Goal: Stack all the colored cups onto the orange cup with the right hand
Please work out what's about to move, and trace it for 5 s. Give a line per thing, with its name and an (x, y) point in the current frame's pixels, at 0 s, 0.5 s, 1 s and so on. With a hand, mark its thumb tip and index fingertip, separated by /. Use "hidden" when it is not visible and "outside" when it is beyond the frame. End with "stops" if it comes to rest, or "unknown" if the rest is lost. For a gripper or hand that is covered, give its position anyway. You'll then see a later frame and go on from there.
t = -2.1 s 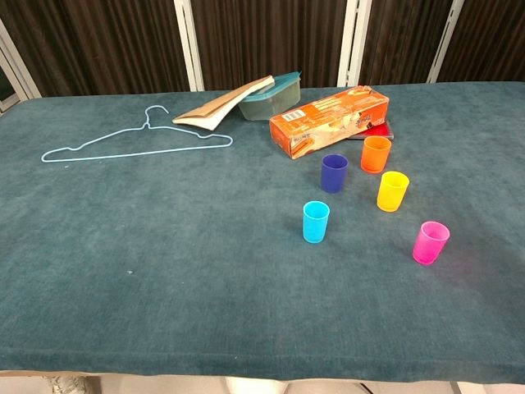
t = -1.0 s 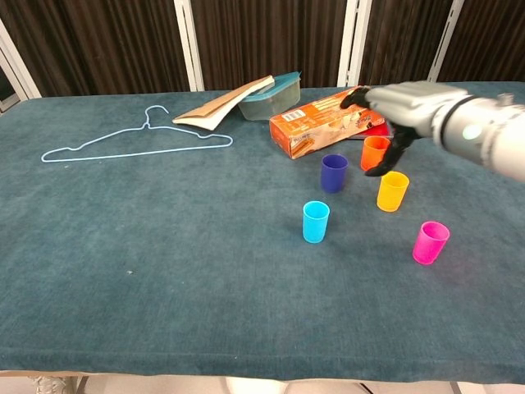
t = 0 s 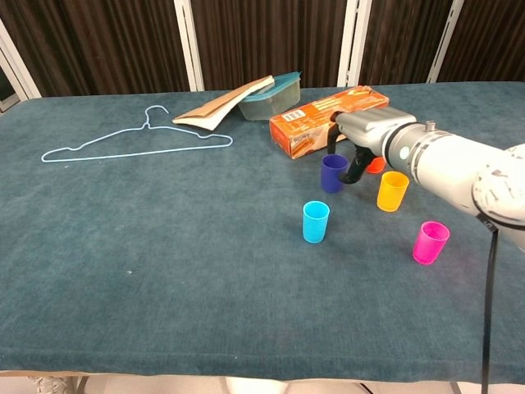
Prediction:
dark blue cup: (334, 173) (348, 144) (376, 119) (374, 142) (375, 153) stops
yellow cup: (392, 191) (392, 191) (392, 191) (392, 191) (392, 191) (391, 190) (389, 156) (384, 118) (377, 138) (375, 152) (375, 152)
right robot hand: (340, 176)/(331, 154) (354, 148)/(348, 125) (381, 123)/(377, 100) (385, 147)/(371, 111) (403, 172)/(377, 125) (406, 193)/(387, 165) (393, 164)/(384, 138) (386, 125)/(382, 99) (369, 152)/(356, 116) (345, 191)/(315, 136) (328, 230)/(304, 200)

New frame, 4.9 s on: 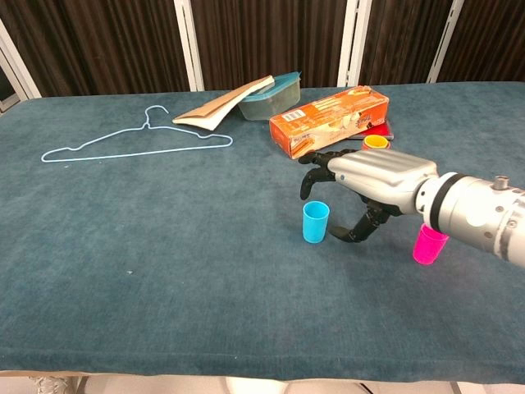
light blue cup: (315, 222) (315, 219) (363, 105) (377, 122) (375, 148) stops
pink cup: (431, 242) (431, 242) (431, 242) (431, 242) (431, 242) (431, 242) (431, 242) (426, 228) (404, 160) (388, 116) (382, 130)
right robot hand: (331, 231)/(304, 198) (317, 227)/(304, 207) (361, 113)/(358, 88) (373, 128)/(372, 106) (370, 138)/(359, 87) (403, 227)/(363, 175) (437, 249)/(402, 215) (433, 237)/(412, 217) (409, 169)/(395, 147) (387, 121)/(384, 101) (382, 137)/(377, 117)

